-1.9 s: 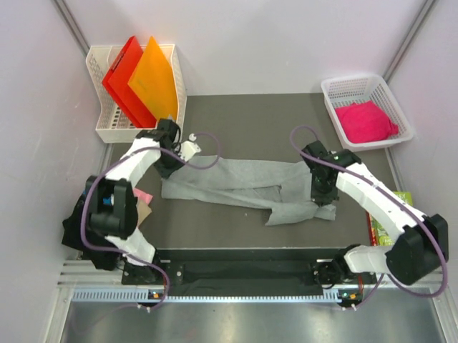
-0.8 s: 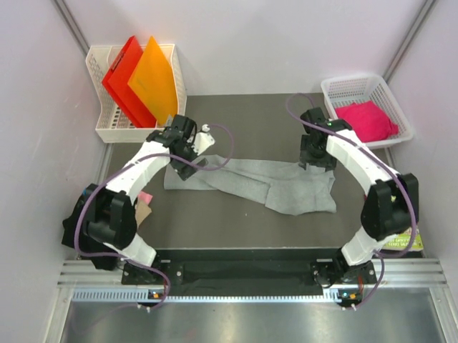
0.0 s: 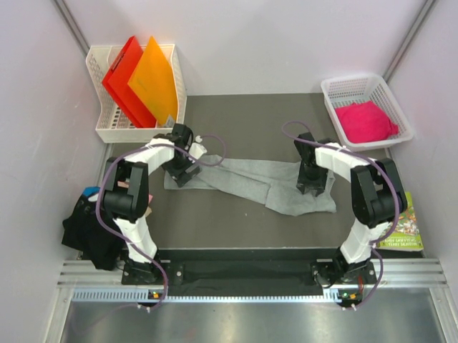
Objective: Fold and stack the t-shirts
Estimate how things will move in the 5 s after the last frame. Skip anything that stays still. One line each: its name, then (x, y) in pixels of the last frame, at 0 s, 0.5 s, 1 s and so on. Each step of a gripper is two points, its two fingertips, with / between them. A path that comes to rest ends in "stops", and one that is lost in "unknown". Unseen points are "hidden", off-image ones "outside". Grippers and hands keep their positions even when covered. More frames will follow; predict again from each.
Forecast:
robot's left gripper: (166, 169)/(180, 186) (170, 156)/(185, 172) (164, 171)/(177, 188) (177, 159)/(193, 173) (172, 171)/(187, 187) (166, 178)/(180, 195) (162, 180)/(177, 197) (161, 184)/(175, 201) stops
robot's right gripper: (305, 192)/(317, 194) (305, 192)/(309, 193) (306, 191)/(310, 191) (308, 191)/(309, 191) (314, 180)/(316, 180) (316, 162)/(317, 163) (314, 169)/(330, 173) (314, 175)/(321, 177) (312, 177)/(316, 179) (313, 175)/(313, 175) (317, 153)/(317, 153)

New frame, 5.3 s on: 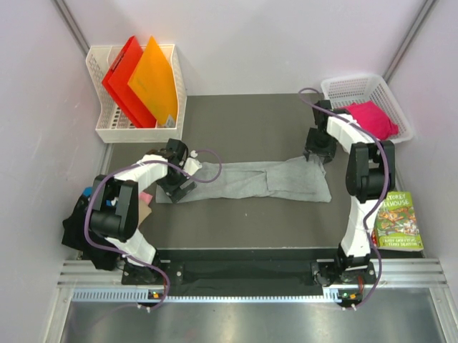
robot's left gripper: (160, 184)/(174, 201) (158, 184)/(172, 202) (169, 157)/(185, 173) (174, 172)/(189, 187) (167, 173)/(183, 187) (166, 172)/(181, 187) (156, 175)/(171, 191) (156, 160)/(173, 175) (160, 168)/(176, 183) (160, 176)/(175, 191) (156, 186)/(171, 202)
robot's right gripper: (309, 160)/(323, 163) (307, 142)/(328, 147) (268, 177)/(285, 179) (266, 176)/(283, 179) (274, 169)/(294, 171) (288, 190)/(310, 194) (289, 190)/(308, 193) (293, 178)/(314, 182) (290, 176)/(308, 180) (300, 196)/(310, 197) (305, 189)/(315, 192)

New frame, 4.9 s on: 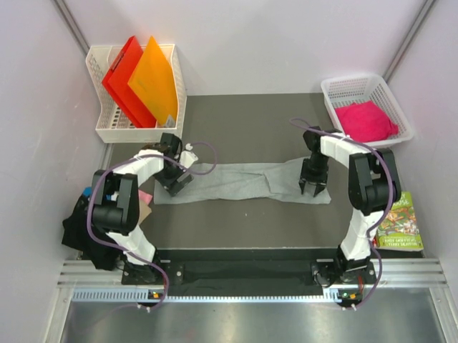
grey t-shirt: (244, 182) (243, 178) (242, 179) (242, 179) (243, 173) (242, 172) (242, 174) (245, 179) stops
robot's left gripper: (158, 179)/(173, 195) (154, 198)/(168, 214) (157, 166)/(173, 182) (168, 182)/(182, 197) (180, 186)/(194, 200) (190, 202)/(203, 217) (199, 211)/(213, 222) (219, 221)/(232, 228) (211, 188)/(222, 201) (186, 181)/(202, 191) (185, 182)/(201, 192)
robot's right gripper: (304, 193)/(315, 196) (302, 178)/(311, 180) (302, 177)/(313, 179) (303, 177)/(312, 178) (302, 165)/(310, 166) (298, 148)/(305, 152) (289, 129)/(295, 134) (301, 126)/(307, 129) (259, 136)/(267, 137) (254, 153)/(261, 154) (247, 150)/(253, 154)

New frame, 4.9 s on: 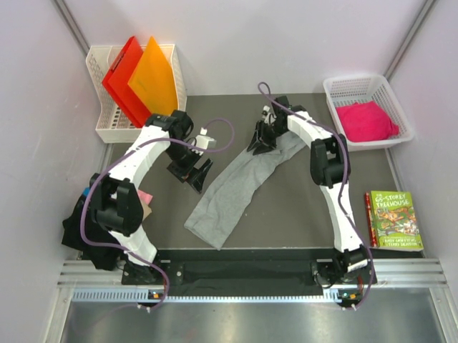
grey t-shirt: (245, 180) (245, 180) (245, 180) (246, 179) (252, 173) (256, 170) stops
robot's left gripper: (185, 182)/(201, 193) (186, 178)/(202, 188) (185, 177)/(201, 189) (184, 177)/(199, 189) (180, 181)/(195, 193) (157, 162)/(178, 173) (133, 169)/(157, 172) (140, 179)/(163, 180) (140, 182)/(163, 185) stops
robot's right gripper: (247, 152)/(252, 155) (262, 120)/(269, 123) (283, 142)/(290, 145) (283, 144)/(291, 145) (289, 134)/(297, 136) (274, 116)/(291, 115) (249, 209)/(269, 192) (213, 238)/(226, 223) (208, 231)/(219, 219) (213, 227)/(223, 216) (215, 230)/(225, 220)

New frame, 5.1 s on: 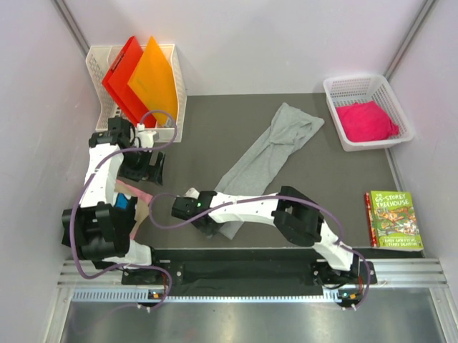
grey t-shirt: (256, 170) (256, 170) (256, 170) (256, 171) (256, 173) (251, 186) (250, 186) (255, 177) (258, 174) stops
robot's left gripper: (140, 180)/(162, 184) (140, 180)/(162, 184) (138, 180)/(161, 183) (137, 180)/(159, 184) (135, 179)/(158, 184) (135, 176)/(158, 181) (136, 172)/(158, 177) (137, 173)/(159, 177) (138, 172)/(160, 176) (139, 176)/(160, 181) (138, 176)/(160, 181)
robot's right gripper: (215, 230)/(225, 219) (213, 226)/(223, 216) (213, 227)/(221, 219) (216, 225)/(219, 221) (218, 222)/(218, 222) (201, 251)/(201, 251) (222, 209)/(222, 209) (244, 178)/(244, 178) (253, 180)/(253, 180) (260, 154)/(275, 145) (229, 186)/(239, 175)

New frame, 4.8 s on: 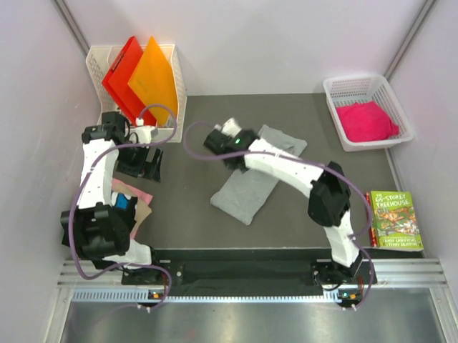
grey t-shirt: (258, 174) (258, 174) (258, 174) (258, 174) (259, 174) (259, 174) (253, 183) (240, 202) (237, 204) (240, 199) (243, 195)
robot's left gripper: (138, 176)/(160, 181) (139, 179)/(161, 183) (139, 179)/(161, 183) (139, 174)/(160, 178) (139, 174)/(160, 178) (139, 173)/(160, 177) (139, 173)/(160, 177) (138, 171)/(159, 175) (138, 165)/(159, 170) (138, 169)/(160, 173) (139, 170)/(160, 175)
robot's right gripper: (254, 161)/(267, 151) (227, 209)/(236, 199) (226, 220)/(234, 210) (228, 217)/(236, 208) (231, 211)/(238, 203) (232, 210)/(233, 209) (233, 211)/(234, 211) (209, 247)/(209, 247) (228, 206)/(229, 206) (247, 179)/(247, 179) (251, 178)/(263, 168)

